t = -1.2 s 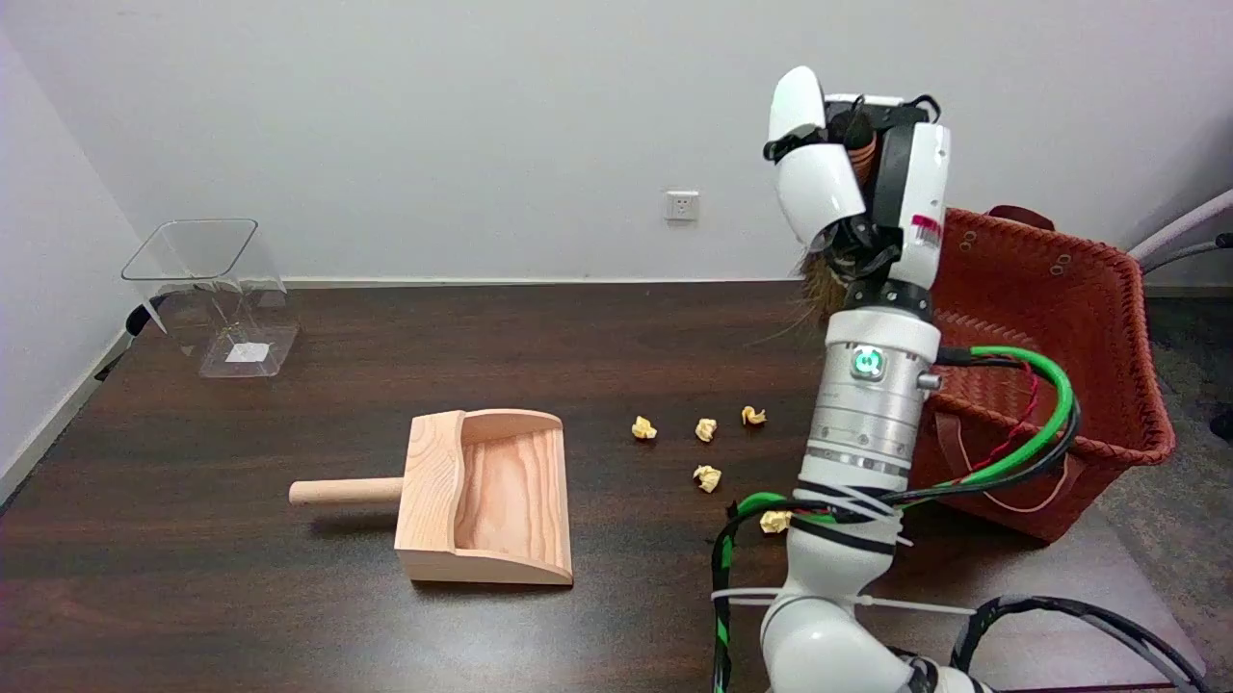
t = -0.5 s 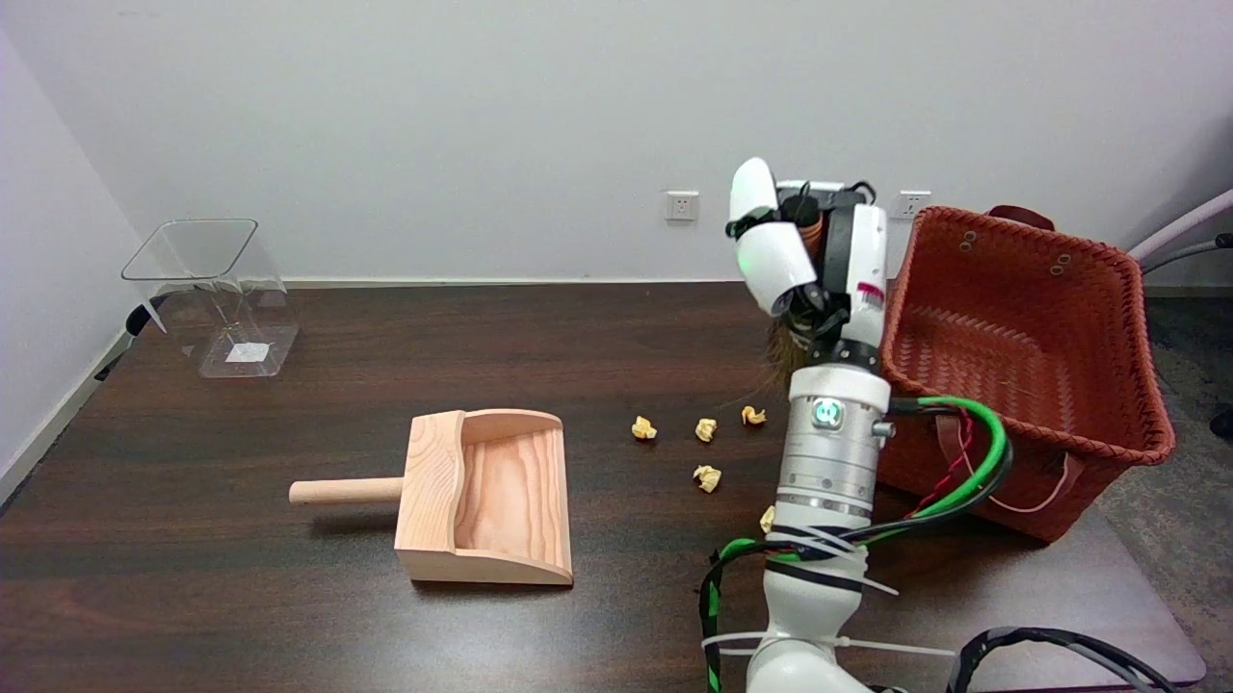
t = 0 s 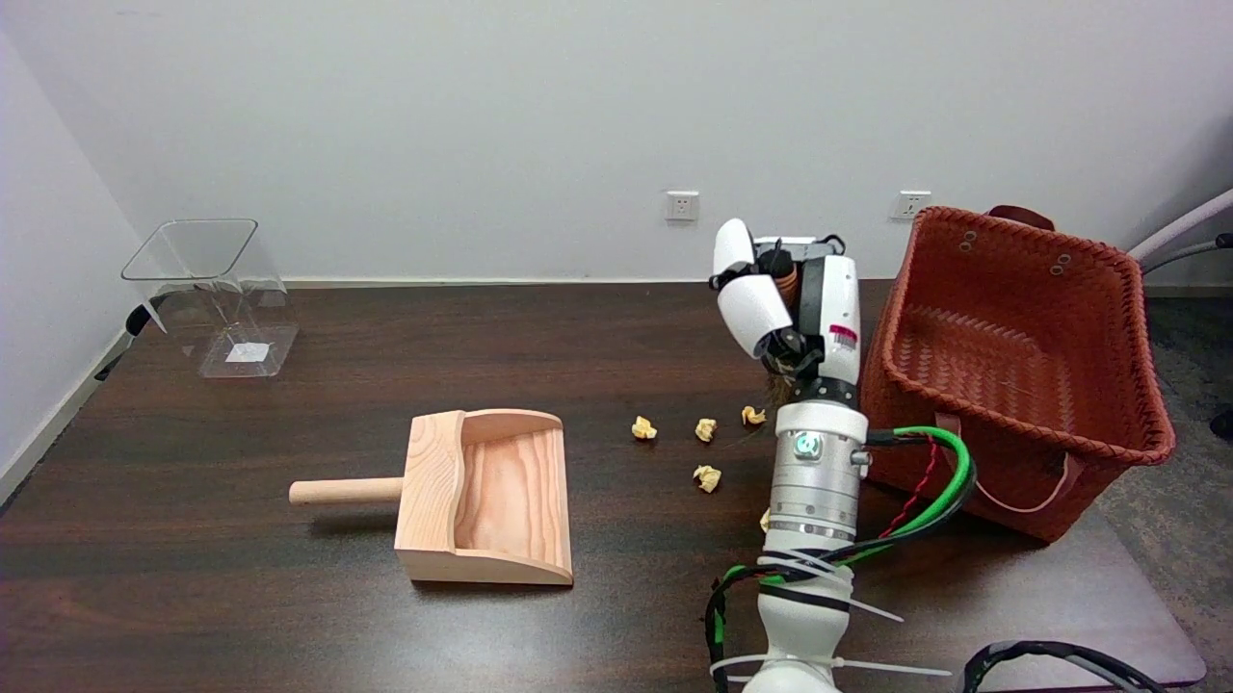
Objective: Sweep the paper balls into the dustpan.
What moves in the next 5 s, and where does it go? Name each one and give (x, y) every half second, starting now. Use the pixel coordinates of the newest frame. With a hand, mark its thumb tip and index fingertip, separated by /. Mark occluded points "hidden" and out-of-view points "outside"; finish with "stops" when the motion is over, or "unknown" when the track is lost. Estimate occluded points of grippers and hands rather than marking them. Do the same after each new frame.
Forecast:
brown straw hand broom: (792, 381) (789, 413) (766, 434) (738, 451) (704, 457) (666, 456) (626, 447) (582, 444) (554, 429) (593, 395) (687, 352)
yellow crumpled paper ball: (644, 427) (644, 427) (644, 427) (644, 427) hidden hidden hidden hidden (609, 422) hidden (609, 422)
yellow crumpled paper ball: (707, 477) (707, 477) hidden hidden hidden hidden hidden hidden (472, 527) stops
yellow crumpled paper ball: (774, 520) (774, 520) hidden hidden hidden hidden hidden hidden (466, 539) stops
white five-fingered robot hand: (734, 227)/(747, 271) (724, 267)/(738, 308) (692, 291)/(704, 330) (655, 310)/(665, 347) (618, 316)/(628, 355) (583, 313)/(594, 356) (574, 296)/(582, 348) (586, 273)/(575, 338) (604, 239)/(584, 308) (642, 200)/(622, 275) (701, 167)/(690, 244)

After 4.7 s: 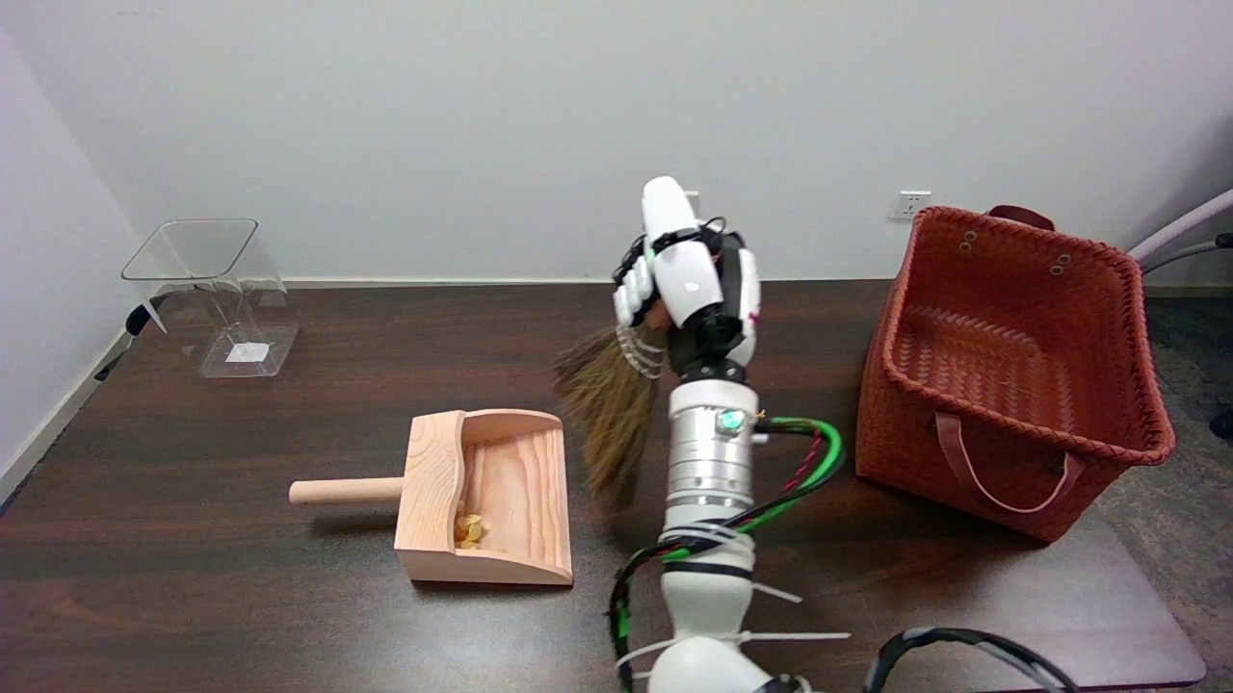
brown straw hand broom: (622, 379) (730, 333) (784, 323) (796, 346) (770, 367) (710, 377) (654, 398) (599, 418) (553, 417) (530, 405) (599, 353)
yellow crumpled paper ball: hidden (609, 422) (609, 422) (609, 422) (609, 422) (606, 426) (589, 449) (572, 472) (514, 494) (468, 512) (468, 512)
yellow crumpled paper ball: hidden (701, 427) (701, 427) (701, 427) (701, 427) (691, 433) (639, 460) (588, 487) (520, 508) (466, 526) (466, 526)
yellow crumpled paper ball: hidden (753, 416) (753, 416) (753, 416) (753, 416) hidden hidden hidden hidden (476, 512) (476, 512)
white five-fingered robot hand: (661, 185)/(642, 264) (728, 156)/(722, 231) (744, 167)/(755, 227) (734, 208)/(755, 258) (694, 242)/(718, 289) (640, 250)/(660, 301) (594, 256)/(607, 311) (547, 262)/(555, 321) (531, 231)/(538, 299) (528, 196)/(534, 272) (574, 145)/(585, 225)

